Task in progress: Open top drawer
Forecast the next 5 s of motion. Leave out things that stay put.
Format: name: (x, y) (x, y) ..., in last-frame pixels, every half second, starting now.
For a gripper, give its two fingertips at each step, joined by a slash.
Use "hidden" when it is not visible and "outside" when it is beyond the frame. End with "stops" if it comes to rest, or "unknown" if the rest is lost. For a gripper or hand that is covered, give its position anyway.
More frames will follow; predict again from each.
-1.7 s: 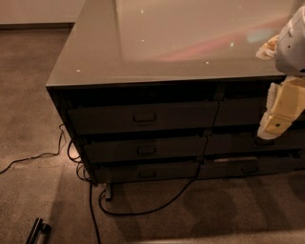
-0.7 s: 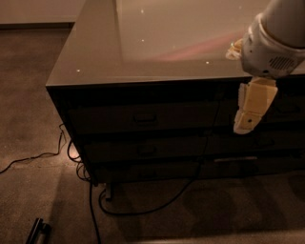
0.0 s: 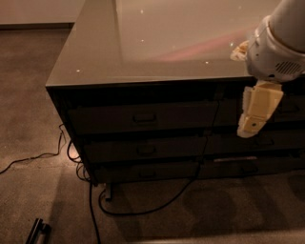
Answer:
robot gripper with yellow fingers: (232, 58)/(243, 136) (218, 66)/(226, 138) (201, 70)/(210, 137) (182, 73)/(194, 134) (177, 76)/(188, 134) (176, 81)/(186, 137) (172, 89)/(182, 140) (163, 92)/(174, 138) (160, 95)/(172, 140) (159, 98)/(169, 141) (158, 100)/(168, 141)

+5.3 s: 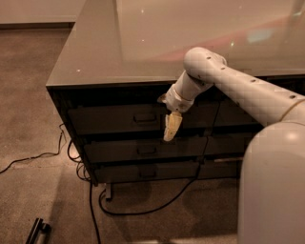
dark gray drawer with metal handle: (144, 115) (144, 115) (144, 115) (144, 115) (144, 118) (144, 122) (144, 126) stops
robot gripper with yellow fingers: (158, 100)/(167, 140) (158, 101)/(167, 140) (158, 103)/(165, 136) (157, 106)/(162, 129) (157, 110)/(161, 127) (158, 114)/(162, 127) (159, 119)/(163, 126) (155, 115)/(160, 129) (153, 113)/(161, 142) (154, 115)/(165, 154) (157, 119)/(167, 160)

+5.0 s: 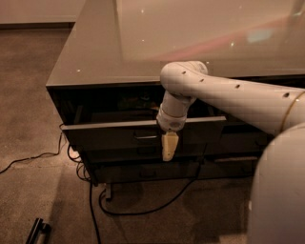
dark gray drawer with metal handle: (144, 126) (145, 134) (145, 138) (145, 137) (145, 129) (145, 127) (144, 126) (144, 127) (144, 127) (145, 138) (146, 142)
green chip bag: (140, 100) (140, 110) (140, 115) (140, 114) (140, 104) (140, 102) (140, 101) (140, 101) (140, 102) (141, 113) (141, 118)
robot gripper with yellow fingers: (157, 119)/(167, 160) (160, 135)/(165, 151) (162, 141)/(166, 151) (162, 138)/(167, 155) (161, 125)/(170, 163) (159, 124)/(171, 167) (157, 121)/(170, 165) (159, 120)/(170, 158) (161, 128)/(167, 150) (165, 141)/(170, 157) (167, 146)/(172, 160)

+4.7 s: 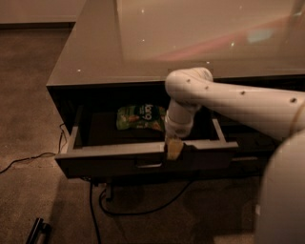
dark gray drawer with metal handle: (146, 141) (146, 142) (146, 143) (146, 146) (146, 149) stops
green chip bag: (142, 117) (141, 118) (141, 119) (141, 122) (142, 126) stops
robot gripper with yellow fingers: (167, 145)/(171, 159) (168, 147)/(172, 161) (169, 150)/(176, 170) (170, 152)/(183, 186) (168, 149)/(187, 193) (167, 147)/(188, 192) (169, 137)/(189, 184) (174, 131)/(191, 172) (184, 133)/(193, 154) (189, 137)/(192, 142) (185, 140)/(188, 144)

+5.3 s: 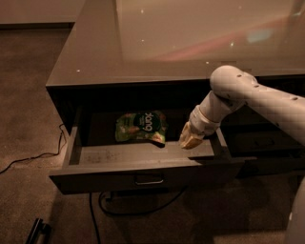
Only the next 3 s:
dark gray drawer with metal handle: (146, 150) (146, 151) (147, 153) (147, 157) (148, 160) stops
green chip bag: (142, 127) (142, 128) (142, 132) (142, 136) (142, 139) stops
robot gripper with yellow fingers: (180, 143)/(183, 148) (177, 149)/(181, 154) (177, 157)/(181, 161) (178, 165)/(181, 169) (179, 171)/(183, 175) (178, 169)/(182, 176) (177, 161)/(182, 179)

